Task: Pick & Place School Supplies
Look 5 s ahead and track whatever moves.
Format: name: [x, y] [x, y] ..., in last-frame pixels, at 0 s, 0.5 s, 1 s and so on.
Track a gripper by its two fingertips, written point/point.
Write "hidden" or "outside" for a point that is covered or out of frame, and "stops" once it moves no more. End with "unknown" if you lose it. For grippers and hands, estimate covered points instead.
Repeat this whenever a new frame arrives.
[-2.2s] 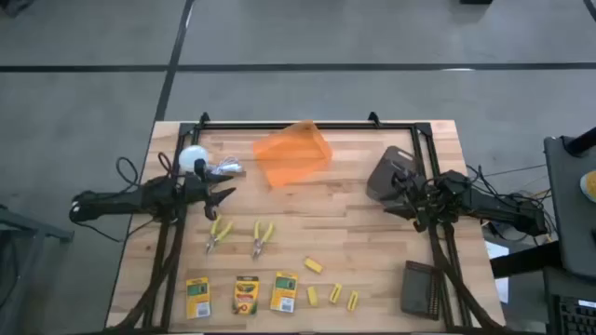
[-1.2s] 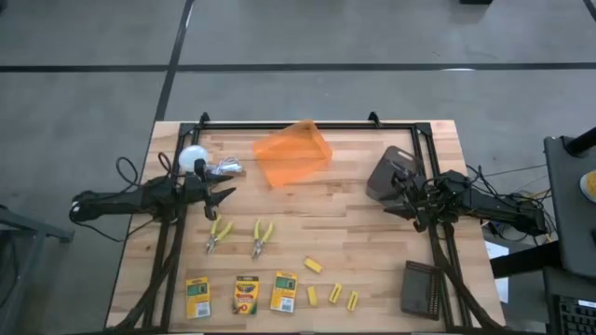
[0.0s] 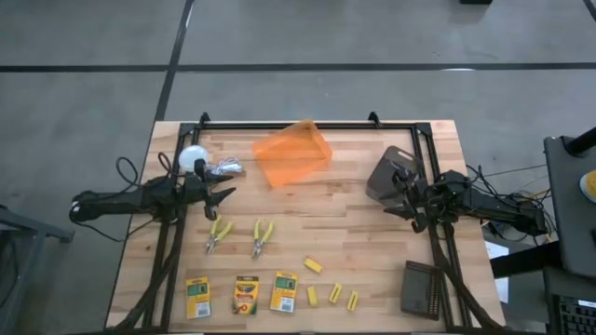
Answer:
robot's right gripper: [383, 210]/[379, 200] [383, 210]/[379, 200] [383, 210]/[379, 200] [381, 211]/[377, 201] [373, 209]/[368, 199] [346, 219]/[347, 207] [337, 233]/[340, 223] [322, 244]/[325, 233] [312, 251]/[316, 241] [319, 262]/[323, 252] [322, 270]/[323, 259]

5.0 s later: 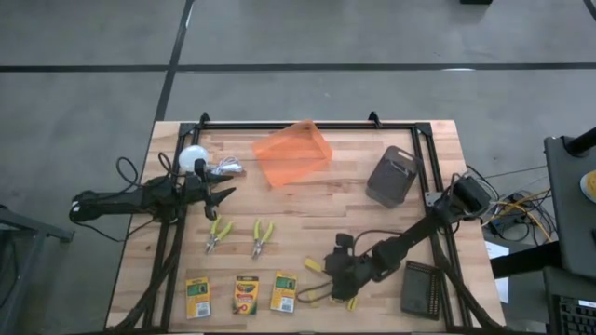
small yellow plastic sharpener: [313, 265] [313, 265] [313, 266] [313, 266] [313, 265] [311, 261] [318, 255] [343, 257] [372, 263] [402, 270] [419, 277]
robot's right gripper: [322, 270]/[323, 259] [315, 270]/[317, 259] [315, 270]/[317, 260] [314, 270]/[316, 260] [315, 267]/[316, 263] [314, 266]/[315, 262] [317, 254]/[319, 250] [355, 263]/[355, 258] [403, 278]/[404, 274] [425, 283]/[427, 278] [423, 282]/[425, 278]

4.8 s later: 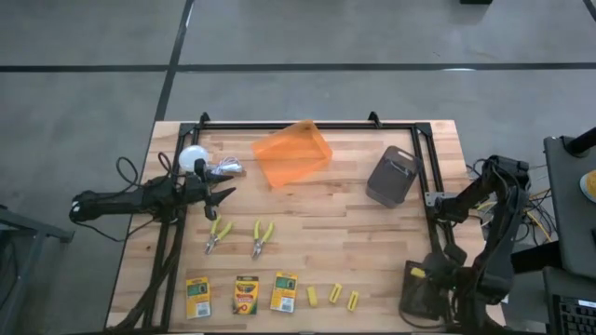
robot's right gripper: [425, 278]/[427, 274] [421, 284]/[424, 279] [420, 284]/[423, 279] [422, 283]/[425, 278] [420, 283]/[425, 276] [421, 282]/[427, 274] [396, 275]/[403, 268] [369, 278]/[376, 275] [355, 289]/[363, 288] [348, 307]/[357, 307] [350, 301]/[358, 301]

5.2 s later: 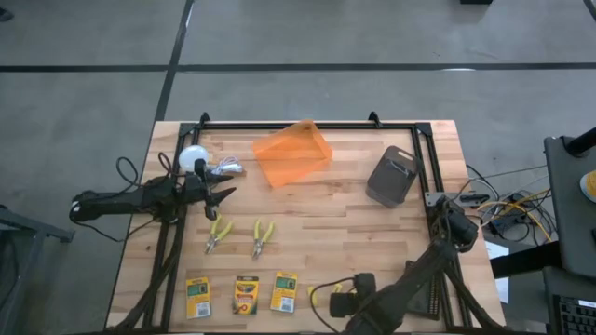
robot's right gripper: [349, 301]/[358, 302] [349, 301]/[358, 301] [350, 298]/[358, 299] [351, 298]/[360, 298] [354, 299]/[358, 299] [353, 298]/[357, 297] [362, 288]/[367, 288] [377, 300]/[383, 298] [389, 300]/[395, 298] [398, 270]/[403, 269] [417, 271]/[422, 269]

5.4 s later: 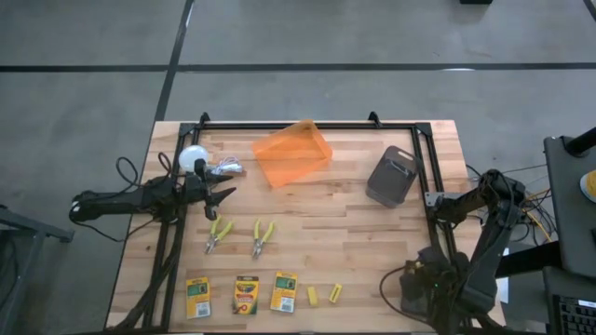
robot's right gripper: [419, 269]/[425, 267] [416, 265]/[419, 260] [424, 277]/[425, 271] [423, 281]/[423, 275] [418, 285]/[418, 279] [415, 286]/[415, 280] [413, 291]/[414, 282] [414, 285]/[415, 275] [392, 276]/[393, 266] [355, 268]/[354, 260] [347, 284]/[342, 275]

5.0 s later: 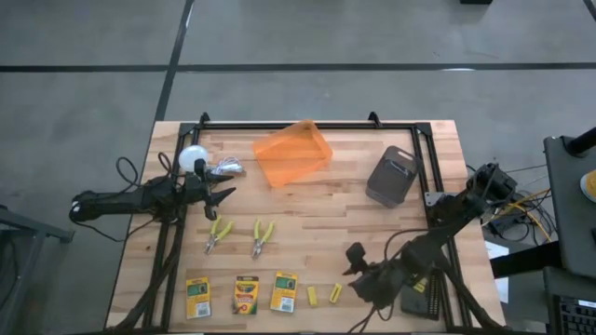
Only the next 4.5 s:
small yellow plastic sharpener: [335, 293] [335, 293] [335, 293] [334, 294] [335, 294] [336, 293] [338, 285] [341, 277] [359, 274] [384, 286]
robot's right gripper: [347, 284]/[342, 275] [341, 290]/[336, 282] [339, 291]/[333, 283] [337, 295]/[331, 287] [340, 296]/[335, 290] [339, 295]/[335, 291] [338, 294]/[335, 290] [338, 282]/[336, 278] [365, 278]/[364, 273] [390, 291]/[389, 286]

